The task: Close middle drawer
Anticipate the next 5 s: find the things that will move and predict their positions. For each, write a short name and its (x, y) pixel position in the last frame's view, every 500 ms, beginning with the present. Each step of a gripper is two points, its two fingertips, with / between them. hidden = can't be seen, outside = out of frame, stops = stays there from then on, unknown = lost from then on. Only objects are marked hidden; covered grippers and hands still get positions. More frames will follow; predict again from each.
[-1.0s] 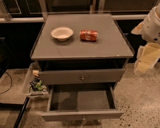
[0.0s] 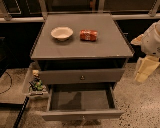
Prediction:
robot gripper: (131, 43)/(137, 83) (128, 63)/(131, 87) (124, 84)/(126, 91) (123, 86)/(123, 91) (118, 95)/(118, 98) (115, 100)/(115, 103) (112, 106)/(112, 109) (109, 111)/(109, 113) (105, 113)/(105, 116) (102, 115)/(102, 118) (100, 117)/(101, 119)

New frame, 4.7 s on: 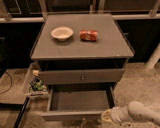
grey drawer with metal knob: (82, 103) (82, 103) (82, 103) (82, 103) (82, 100) (82, 96) (82, 95) (82, 94) (82, 93) (82, 91) (82, 91)
robot gripper: (101, 116)/(102, 119) (100, 117)/(100, 119) (100, 117)/(100, 122) (100, 116)/(100, 126) (99, 111)/(99, 124) (98, 107)/(98, 116) (98, 105)/(98, 108) (98, 101)/(98, 103) (98, 98)/(98, 100) (98, 95)/(98, 102) (98, 92)/(100, 107)

